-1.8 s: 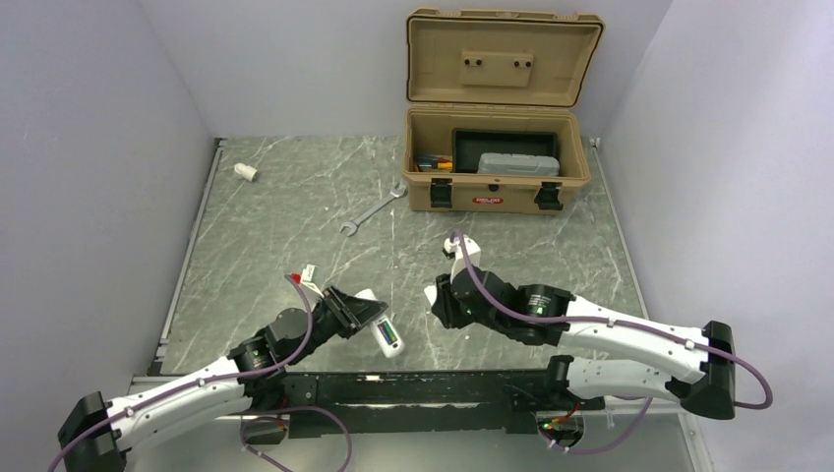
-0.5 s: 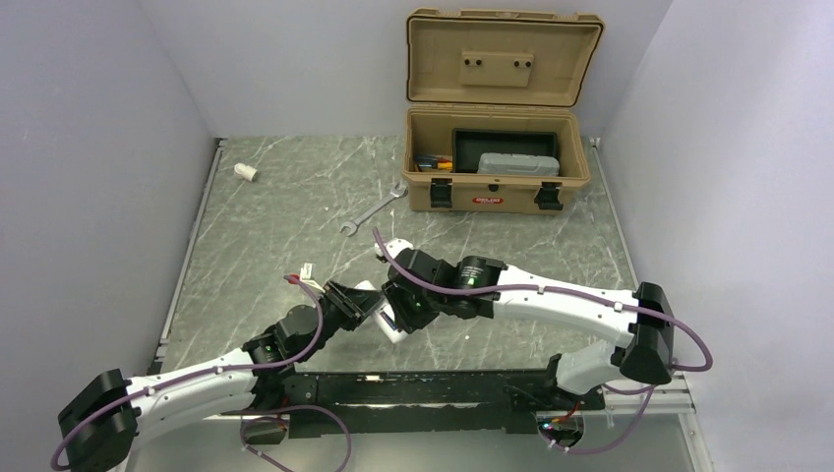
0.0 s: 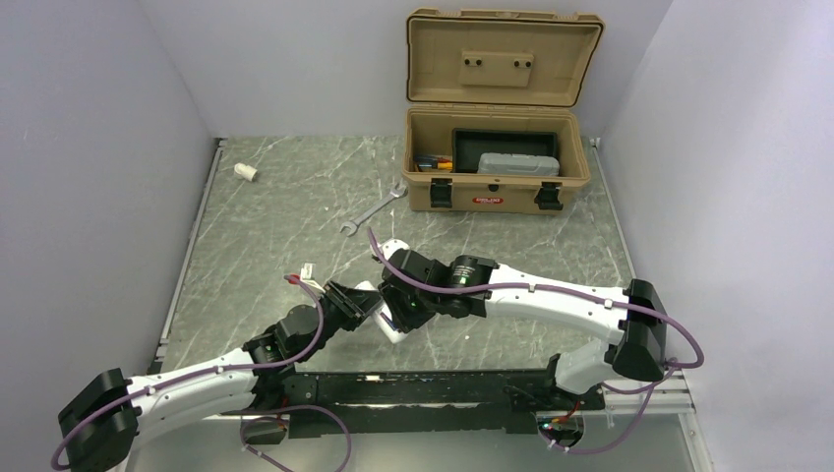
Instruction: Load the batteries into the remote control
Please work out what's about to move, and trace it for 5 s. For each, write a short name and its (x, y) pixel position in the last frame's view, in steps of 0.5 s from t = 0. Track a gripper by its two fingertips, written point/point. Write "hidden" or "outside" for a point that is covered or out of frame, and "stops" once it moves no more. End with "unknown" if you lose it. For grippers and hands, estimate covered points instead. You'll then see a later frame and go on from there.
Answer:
robot's right gripper: (396, 324)/(405, 317) (396, 326)/(405, 319) (395, 326)/(404, 320) (395, 327)/(403, 320) (395, 329)/(404, 322) (392, 329)/(404, 320) (389, 330)/(406, 318) (386, 321)/(407, 305) (405, 322)/(429, 305) (392, 328)/(410, 312) (394, 331)/(412, 318)

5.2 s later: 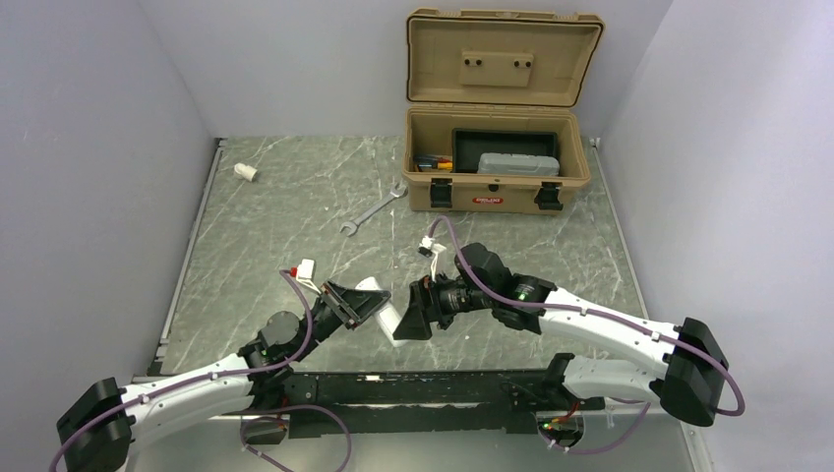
robot's left gripper: (387, 293)/(388, 291) (388, 294)/(390, 292) (388, 294)/(389, 292) (388, 294)/(389, 292) (388, 293)/(389, 292) (389, 292)/(390, 290) (388, 289)/(388, 288) (386, 289)/(387, 287) (383, 293)/(388, 286) (359, 296)/(373, 284) (346, 301)/(367, 290)
robot's right gripper: (394, 334)/(410, 321) (393, 332)/(403, 324) (396, 330)/(400, 326) (393, 332)/(403, 324) (389, 331)/(400, 323) (387, 333)/(395, 327) (384, 331)/(389, 327) (383, 331)/(387, 329) (387, 322)/(390, 319) (445, 308)/(454, 306) (466, 315)/(475, 313)

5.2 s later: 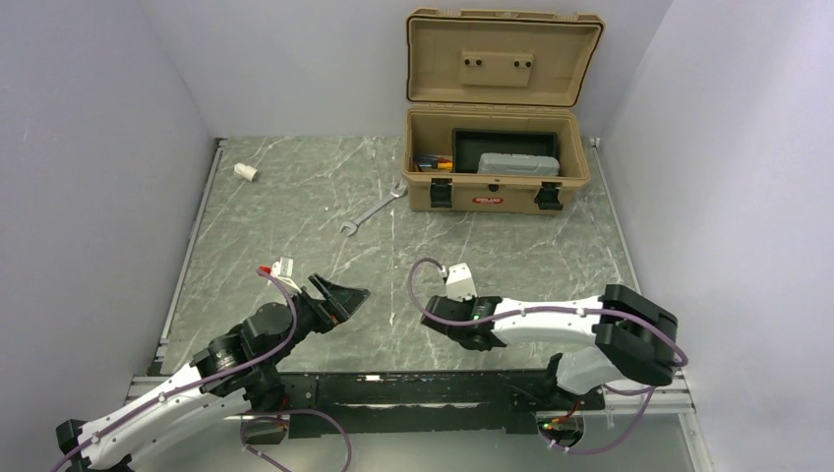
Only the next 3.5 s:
robot's left gripper: (346, 301)/(367, 290) (346, 301)/(366, 290) (346, 301)/(367, 291) (345, 303)/(366, 292) (343, 304)/(366, 294) (327, 319)/(356, 310) (310, 320)/(341, 312) (297, 317)/(328, 308)
robot's right gripper: (464, 322)/(473, 319) (451, 324)/(464, 319) (446, 324)/(467, 317) (428, 332)/(454, 323) (433, 321)/(461, 314) (451, 304)/(490, 301) (475, 298)/(512, 301) (477, 297)/(513, 301)

